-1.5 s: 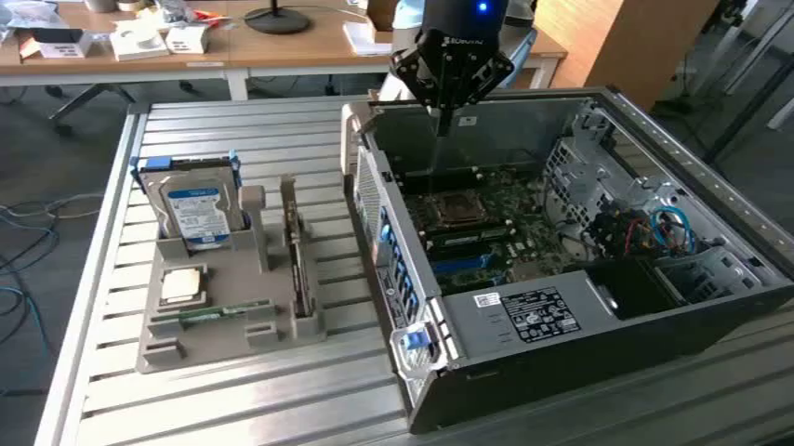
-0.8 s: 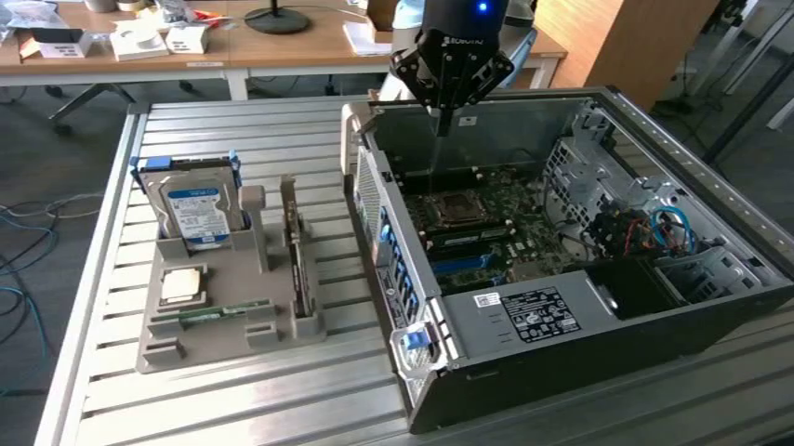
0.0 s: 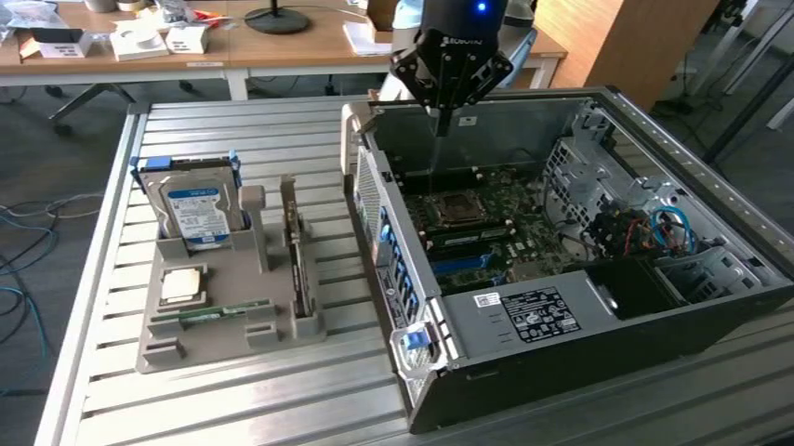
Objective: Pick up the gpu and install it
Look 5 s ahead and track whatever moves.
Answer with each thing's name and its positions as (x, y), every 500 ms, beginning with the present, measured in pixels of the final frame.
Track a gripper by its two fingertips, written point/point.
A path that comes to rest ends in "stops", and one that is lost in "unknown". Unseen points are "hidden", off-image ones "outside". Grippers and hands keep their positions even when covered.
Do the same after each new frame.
gripper: (439, 131)/(438, 131) (433, 131)/(432, 131) (424, 132)/(424, 132) (414, 133)/(413, 133) (402, 134)/(402, 134) (392, 135)/(391, 135) (381, 136)/(381, 136) (371, 137)/(371, 137) (361, 138)/(361, 138) (351, 139)/(351, 139) (340, 140)/(340, 140)

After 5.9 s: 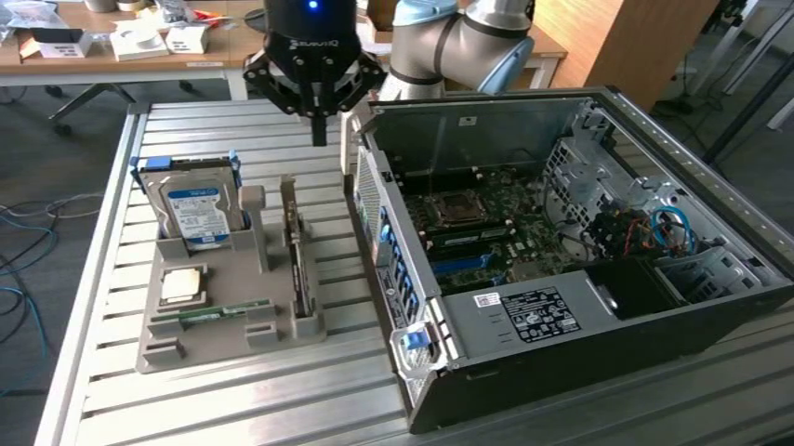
gripper: (320, 142)/(319, 142) (310, 143)/(310, 143) (300, 144)/(300, 144) (289, 146)/(289, 146) (282, 147)/(281, 147) (281, 147)/(281, 147) (281, 147)/(281, 147) (282, 151)/(282, 151) (283, 156)/(282, 157) (283, 162)/(283, 163) (283, 168)/(283, 168)

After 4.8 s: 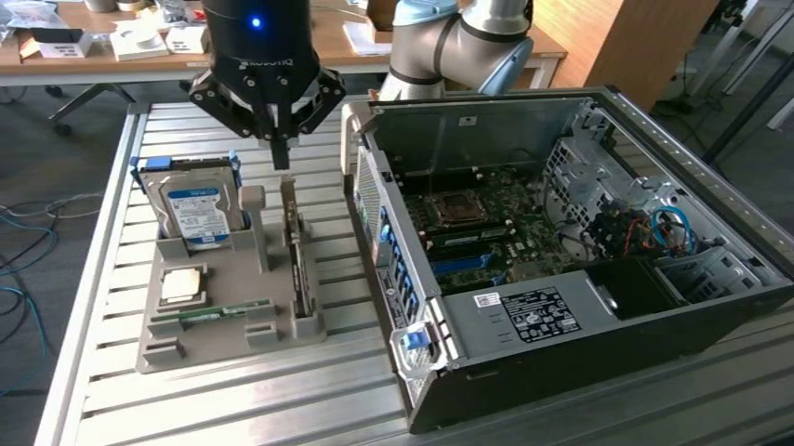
gripper: (283, 166)/(283, 166) (283, 170)/(282, 170) (283, 172)/(282, 172) (283, 172)/(282, 172) (283, 172)/(282, 172) (286, 172)/(280, 172) (296, 171)/(270, 172) (305, 169)/(260, 172) (305, 169)/(260, 172) (310, 167)/(254, 171) (311, 167)/(253, 171)

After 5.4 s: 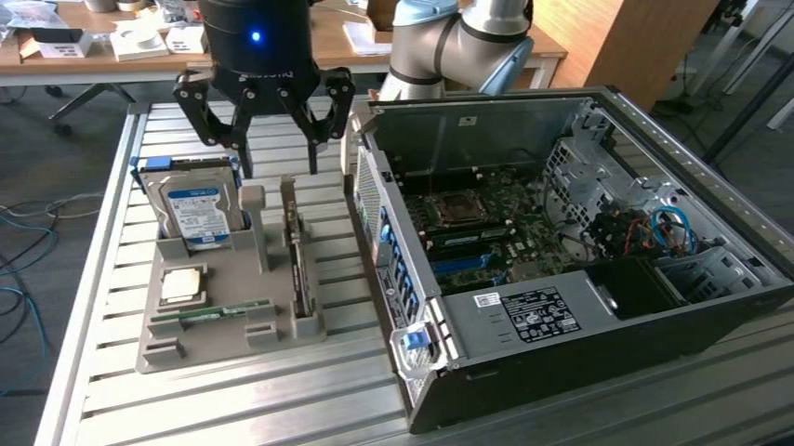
gripper: (311, 171)/(254, 175) (312, 178)/(255, 182) (312, 186)/(257, 190) (313, 192)/(258, 196) (313, 198)/(259, 202) (314, 203)/(260, 208) (314, 208)/(261, 213) (314, 214)/(262, 218) (315, 219)/(264, 224) (315, 223)/(265, 228) (315, 228)/(266, 233)

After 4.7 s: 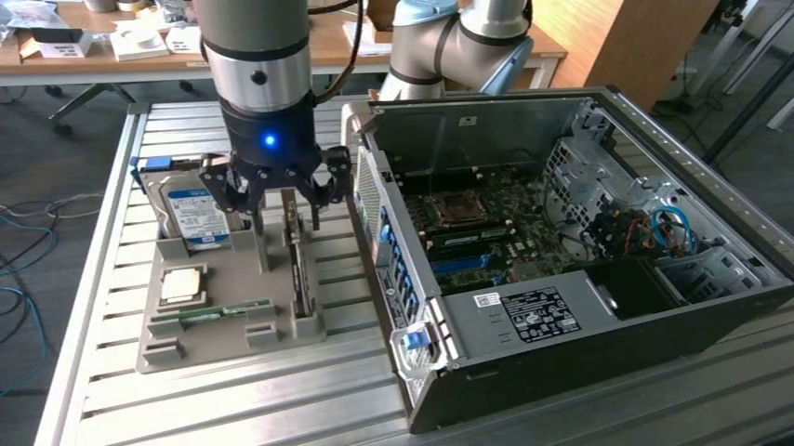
gripper: (315, 225)/(265, 230) (316, 230)/(266, 235) (316, 234)/(267, 239) (316, 237)/(267, 243) (316, 240)/(268, 245) (317, 244)/(269, 249) (317, 249)/(270, 254) (317, 253)/(271, 258) stops

